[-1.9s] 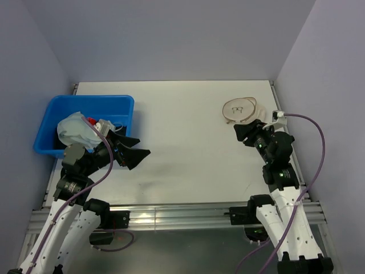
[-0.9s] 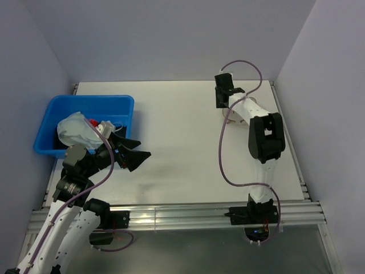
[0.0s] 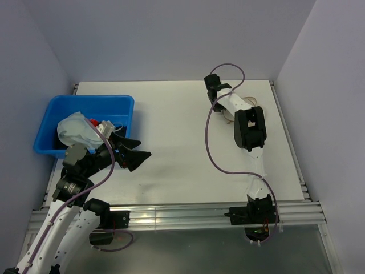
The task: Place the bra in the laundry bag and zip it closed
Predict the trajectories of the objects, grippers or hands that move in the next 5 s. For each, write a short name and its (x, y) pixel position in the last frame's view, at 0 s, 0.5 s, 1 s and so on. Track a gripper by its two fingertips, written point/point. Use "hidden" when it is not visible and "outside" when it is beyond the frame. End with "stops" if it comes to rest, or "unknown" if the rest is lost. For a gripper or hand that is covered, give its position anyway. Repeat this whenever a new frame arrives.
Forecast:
white mesh laundry bag: (244, 112) (244, 112) (237, 110) (174, 116) (180, 158) (186, 168) (187, 168) (181, 139) (183, 146) (184, 150) (184, 150)
robot's left gripper: (140, 142)/(150, 152) (140, 141)/(150, 151) (139, 141)/(149, 150) (138, 140)/(147, 145) (143, 145)/(151, 145) (146, 164)/(158, 160) (164, 178)/(169, 177) (163, 129)/(163, 129) (159, 146)/(159, 146) (146, 141)/(160, 136) (99, 113)/(111, 105)
robot's right gripper: (221, 111)/(225, 109) (224, 111)/(225, 110) (213, 109)/(213, 109) (200, 93)/(200, 93) (199, 138)/(199, 138) (202, 138)/(202, 138) (203, 137)/(203, 137) (200, 119)/(200, 119) (208, 149)/(215, 151) (208, 144)/(216, 145) (204, 144)/(212, 144)

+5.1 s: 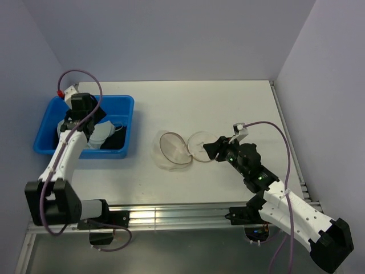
pale green bra: (84, 132) (85, 132) (87, 133) (96, 128) (123, 106) (184, 77) (206, 110) (206, 110) (206, 110) (213, 87) (189, 106)
robot's left gripper: (89, 121)/(99, 113) (88, 129)/(95, 124) (95, 130)/(95, 130) (90, 111)/(90, 111) (112, 91)/(112, 91) (186, 60)/(189, 60) (185, 111)/(198, 111) (174, 132)/(184, 136) (177, 150)/(186, 155) (175, 143)/(186, 149) (151, 128)/(165, 139)
robot's right gripper: (203, 145)/(211, 144) (201, 148)/(208, 147) (200, 149)/(208, 148) (199, 149)/(207, 147) (199, 148)/(207, 147) (210, 143)/(218, 142) (220, 141)/(222, 141) (219, 130)/(230, 136) (215, 121)/(221, 129) (219, 91)/(219, 91) (208, 103)/(208, 103)

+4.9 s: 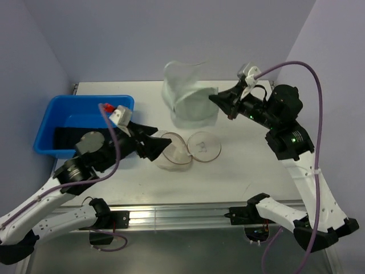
pale green bra: (189, 99) (188, 161) (182, 160) (181, 153) (180, 147) (176, 145) (171, 144) (180, 162) (182, 177) (179, 176) (183, 160)
robot's left gripper: (157, 129)/(171, 139) (146, 135)/(158, 152) (164, 146)/(173, 164) (162, 143)/(174, 158) (168, 151)/(174, 158) (169, 142)/(169, 142) (169, 131)/(169, 131) (174, 158)/(174, 158) (173, 173)/(173, 173) (172, 172)/(172, 172) (166, 146)/(169, 166)
robot's right gripper: (208, 96)/(208, 96) (199, 125)/(199, 125) (192, 127)/(192, 127) (192, 126)/(192, 126) (191, 122)/(191, 122) (192, 140)/(192, 140) (186, 170)/(191, 151) (190, 152)/(194, 125) (189, 174)/(181, 147) (183, 182)/(180, 172) (176, 165)/(177, 163)

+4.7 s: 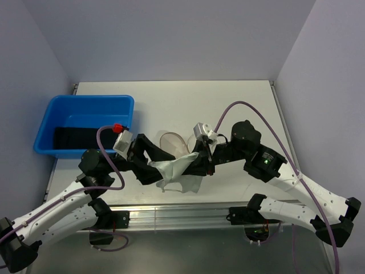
white mesh laundry bag: (184, 150) (184, 150) (184, 150) (184, 149) (184, 149) (181, 148) (186, 145) (192, 147) (192, 154) stops
pale green bra: (178, 172) (187, 149) (194, 129) (190, 132) (184, 145) (179, 154) (181, 150) (186, 151) (185, 156) (182, 157) (181, 155)
robot's left gripper: (174, 157)/(172, 173) (150, 137)/(159, 147) (154, 146)/(165, 146) (160, 147)/(161, 147) (164, 140)/(164, 140) (168, 140)/(168, 140) (173, 151)/(173, 151) (176, 149)/(176, 149) (168, 150)/(168, 150) stops
robot's right gripper: (178, 172)/(178, 169) (181, 150)/(181, 148) (191, 124)/(192, 123) (186, 129)/(187, 128) (179, 143)/(180, 142) (168, 152)/(169, 151) (177, 132)/(178, 133) (180, 136)/(183, 138) (180, 144)/(196, 145) (185, 165)/(193, 163) (184, 170)/(195, 168)

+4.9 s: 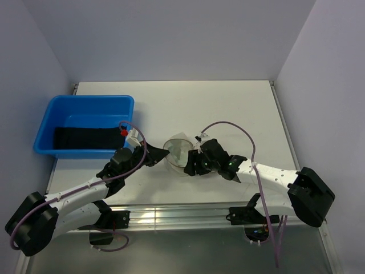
white mesh laundry bag: (190, 155) (191, 155) (191, 155) (192, 155) (192, 155) (191, 155) (190, 152) (191, 132) (188, 124) (180, 138) (181, 147)
pale green bra: (181, 155) (181, 153) (181, 153) (181, 154) (181, 155) (180, 154) (179, 154) (180, 138) (179, 133) (176, 145) (171, 152)
robot's left gripper: (168, 151)/(168, 151) (168, 152)/(168, 152) (167, 153)/(167, 153) (169, 152)/(169, 152) (169, 152)/(169, 152) (168, 151)/(168, 151) (169, 151)/(169, 151) (173, 129)/(173, 129) (163, 126)/(163, 126) (160, 132)/(160, 132) (149, 141)/(158, 139)
robot's right gripper: (184, 170)/(194, 168) (192, 167)/(192, 167) (190, 150)/(190, 150) (177, 155)/(181, 154) (197, 147)/(210, 147) (212, 161)/(223, 168) (214, 158)/(217, 162) (226, 111)/(226, 111) (211, 120)/(211, 120) (204, 124)/(204, 124) (207, 136)/(215, 137)

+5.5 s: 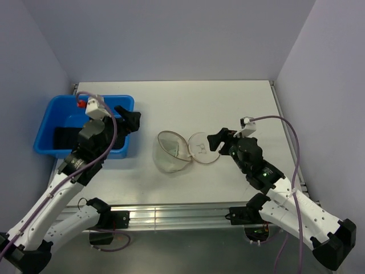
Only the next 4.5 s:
black bra: (90, 138) (90, 138) (90, 138) (91, 137) (99, 119) (118, 78) (167, 87) (220, 116) stops
robot's left gripper: (122, 118)/(139, 113) (97, 118)/(113, 111) (95, 136)/(111, 128) (102, 129)/(102, 129) (92, 110)/(92, 110) (112, 68)/(112, 68) (199, 50)/(202, 50) (204, 100)/(220, 102) (184, 118)/(198, 123) (181, 142)/(194, 148)
robot's right gripper: (208, 135)/(223, 137) (206, 143)/(220, 142) (205, 144)/(218, 143) (205, 145)/(217, 144) (205, 144)/(217, 142) (206, 143)/(218, 142) (216, 141)/(228, 141) (221, 141)/(227, 142) (222, 108)/(233, 111) (221, 103)/(234, 106)

